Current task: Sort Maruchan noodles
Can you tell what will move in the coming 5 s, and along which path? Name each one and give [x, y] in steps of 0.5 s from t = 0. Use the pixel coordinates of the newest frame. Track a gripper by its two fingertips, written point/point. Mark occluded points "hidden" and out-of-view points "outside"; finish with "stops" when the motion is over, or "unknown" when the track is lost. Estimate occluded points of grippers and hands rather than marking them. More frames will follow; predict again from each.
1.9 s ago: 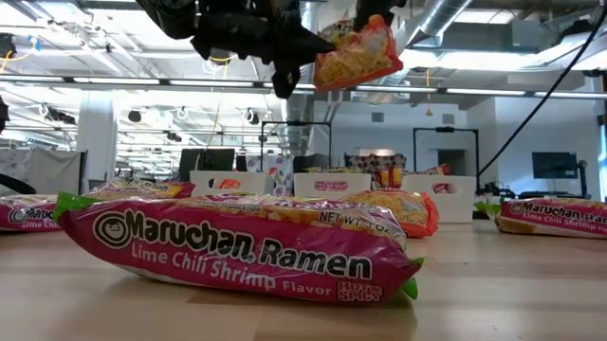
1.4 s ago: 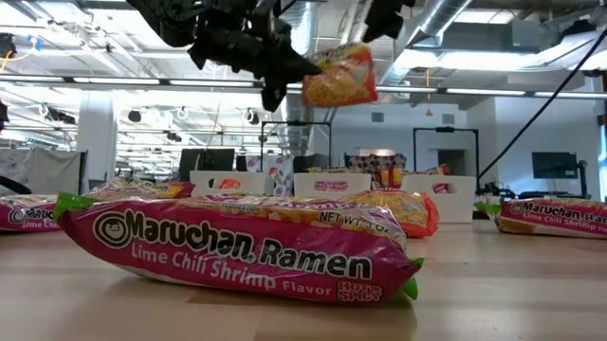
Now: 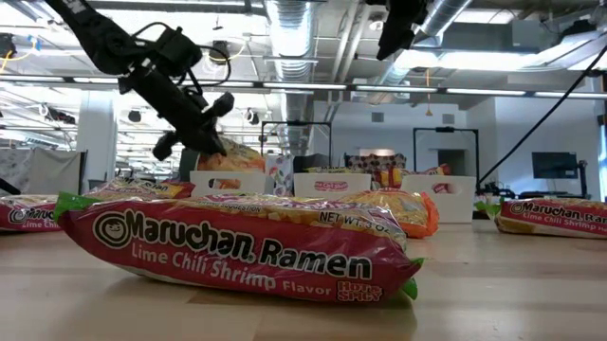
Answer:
orange chicken ramen packet: [230, 162] [247, 176] stops
white bin with handle slot: [228, 194] [240, 194] stops
robot's left gripper: [226, 154]/[226, 154] [234, 171]/[235, 171] [231, 173]/[239, 165] [233, 157]/[240, 147] [249, 96]/[251, 83] outside outside outside outside outside outside
robot's right gripper: [379, 46]/[377, 60] [378, 46]/[378, 60] [378, 46]/[378, 60] [387, 48]/[386, 62] [423, 53]/[417, 68] [453, 84]/[452, 99] [510, 117]/[518, 131] [522, 142]/[535, 154] [525, 190]/[537, 196] [535, 218]/[542, 222] [537, 217]/[538, 217]

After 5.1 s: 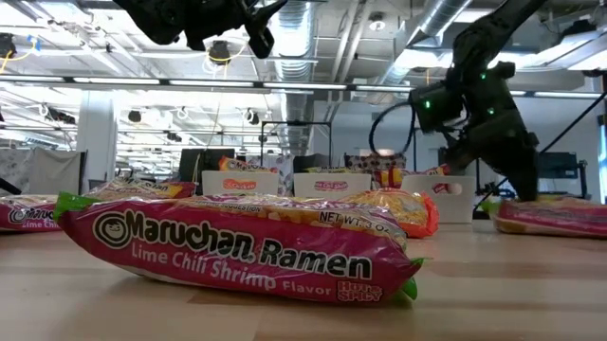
pink lime chili shrimp ramen packet: [551, 216] [481, 163] [403, 131] [344, 139] [336, 160] [341, 175] [342, 177] stops
white bin with handle slot: [332, 196] [332, 196] [332, 196] [332, 196] [336, 196] [347, 196] stops
robot's left gripper: outside outside [280, 9]/outside [274, 16]/[269, 1] [266, 22]/[261, 8] [265, 22]/[260, 7] [262, 15]/[257, 1] outside outside outside outside
robot's right gripper: [528, 209]/[528, 209] [491, 155]/[491, 155] [389, 105]/[389, 105] [343, 127]/[343, 127] [337, 156]/[337, 156] [337, 167]/[338, 165] [347, 135]/[349, 130] [384, 63]/[387, 68] [435, 25]/[439, 39] [567, 42]/[571, 59] outside

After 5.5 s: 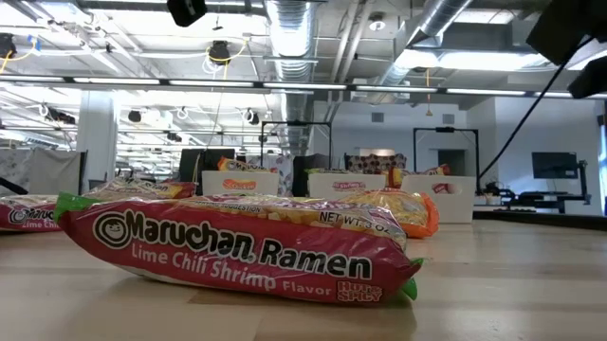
orange chicken ramen packet: hidden hidden hidden hidden hidden [561, 114] [499, 107] [435, 90] [398, 68] [361, 45] [340, 69]
robot's left gripper: outside outside outside outside outside outside outside [221, 18]/[220, 1] [221, 37]/[223, 24] [234, 56]/[236, 33] [248, 52]/[248, 26]
robot's right gripper: outside outside outside outside outside outside [478, 66]/[478, 66] [435, 82]/[435, 82] [384, 54]/[384, 54] [365, 23]/[365, 23] [343, 37]/[343, 37]

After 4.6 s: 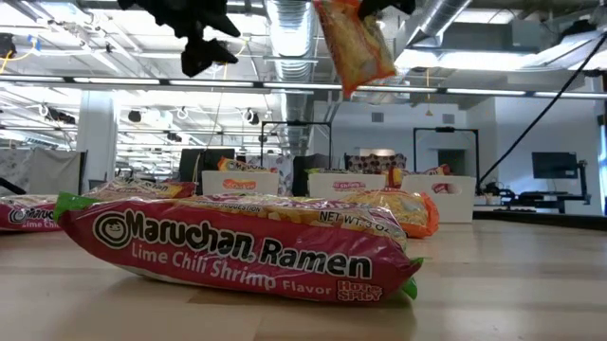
orange chicken ramen packet: [354, 41] [335, 74] [317, 96] [316, 95] [322, 90] [324, 85] [301, 81] [267, 96] [241, 131] [236, 152] [241, 159]
robot's left gripper: [237, 59]/[239, 35] [249, 50]/[249, 23] [270, 67]/[270, 40] [295, 80]/[295, 52] [302, 86]/[303, 70] [302, 76]/[302, 74] [287, 74]/[287, 72] [253, 89]/[253, 87] [224, 128]/[225, 126] [223, 153]/[225, 151] [240, 169]/[245, 164]
robot's right gripper: [359, 17]/[359, 17] [339, 46]/[339, 46] [321, 59]/[321, 59] [318, 62]/[318, 62] [313, 57]/[313, 58] [314, 49]/[318, 58] [334, 9]/[339, 24] [351, 26]/[355, 35] [360, 39]/[365, 46] stops

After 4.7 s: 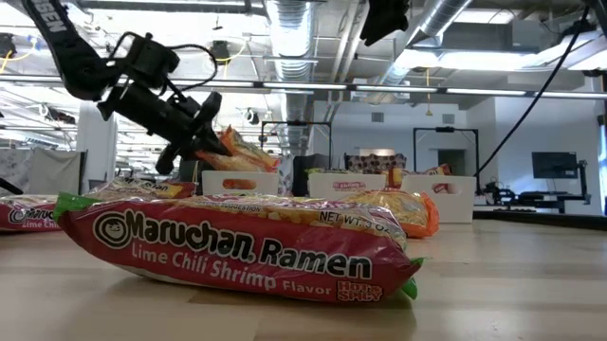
orange chicken ramen packet: [239, 157] [242, 160] [245, 163] [244, 165] [242, 169] stops
white bin with handle slot: [240, 194] [247, 194] [253, 194] stops
robot's left gripper: [229, 157]/[230, 156] [241, 172]/[248, 164] [234, 161]/[240, 146] [229, 160]/[234, 144] [225, 138]/[229, 122] [238, 126]/[244, 112] [250, 153]/[258, 142] [244, 167]/[252, 159] [243, 169]/[252, 164] [255, 148]/[263, 138] [264, 155]/[270, 144]

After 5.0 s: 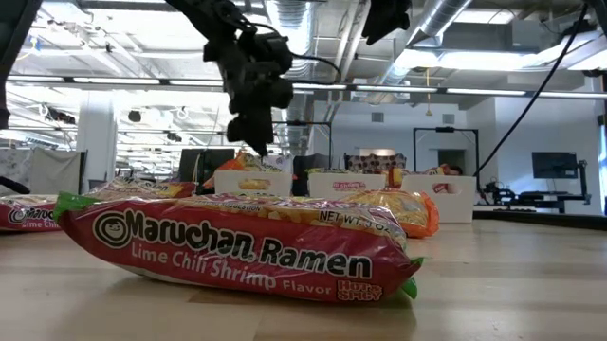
orange chicken ramen packet: [258, 185] [251, 185] [245, 185] [241, 185] stops
white bin with handle slot: [253, 194] [247, 194] [240, 194] [236, 194] stops
robot's left gripper: [264, 155]/[270, 144] [249, 183]/[255, 176] [233, 183]/[239, 176] [244, 142]/[250, 130] [237, 122]/[240, 118] [215, 117]/[223, 112] [210, 86]/[218, 79] [203, 75]/[211, 68] [202, 78]/[210, 71] stops
robot's right gripper: [362, 37]/[367, 45] [362, 37]/[367, 45] [362, 37]/[367, 45] [362, 37]/[367, 45] [345, 60]/[348, 66] [311, 82]/[313, 88] [271, 123]/[275, 128] [259, 150]/[265, 156] [256, 168]/[263, 173] [257, 174]/[263, 176] [254, 173]/[254, 173]

